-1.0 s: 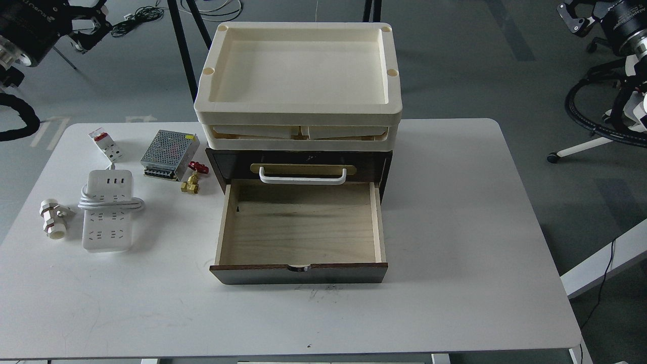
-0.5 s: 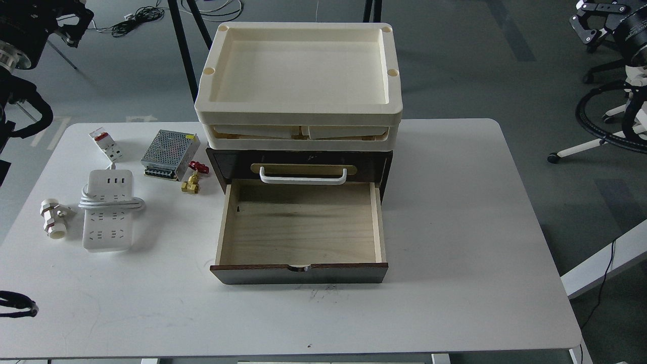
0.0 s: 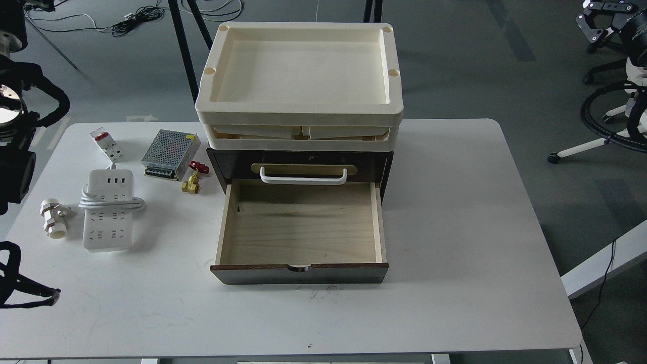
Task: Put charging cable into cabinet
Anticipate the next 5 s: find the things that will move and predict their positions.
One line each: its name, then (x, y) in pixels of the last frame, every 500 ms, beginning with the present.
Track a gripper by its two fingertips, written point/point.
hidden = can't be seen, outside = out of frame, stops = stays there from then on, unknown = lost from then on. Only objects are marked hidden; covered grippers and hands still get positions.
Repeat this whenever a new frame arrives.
robot's left gripper: outside outside (143, 165)/(112, 154) (147, 203)/(116, 182) (136, 203)/(104, 180) (131, 214)/(102, 188) (123, 214)/(102, 195) (122, 209)/(102, 190) (124, 207)/(105, 188) (122, 211)/(108, 196) (118, 206)/(116, 203)

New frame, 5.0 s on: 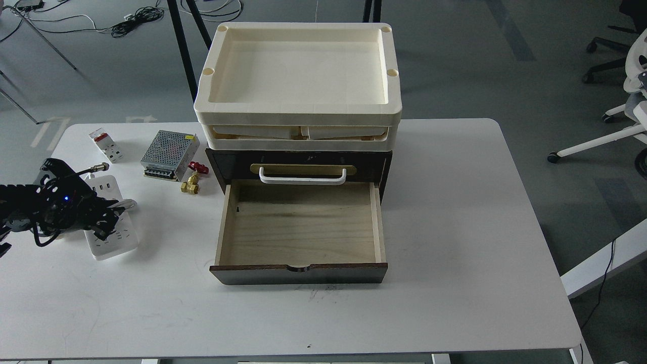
white power strip with coiled cable: (106, 216) (110, 213) (88, 191) (130, 223) (253, 242) (292, 228) (276, 221) (271, 218) (268, 219) (282, 229) (295, 233)
robot's left gripper: (118, 206)/(116, 204) (119, 197)/(119, 197) (87, 167)/(87, 167) (128, 186)/(128, 186) (250, 206)/(250, 206) (288, 196)/(288, 196) (270, 188)/(270, 188) (262, 188)/(262, 188) (250, 193)/(250, 193) (252, 183)/(235, 200) (199, 154)/(183, 175)

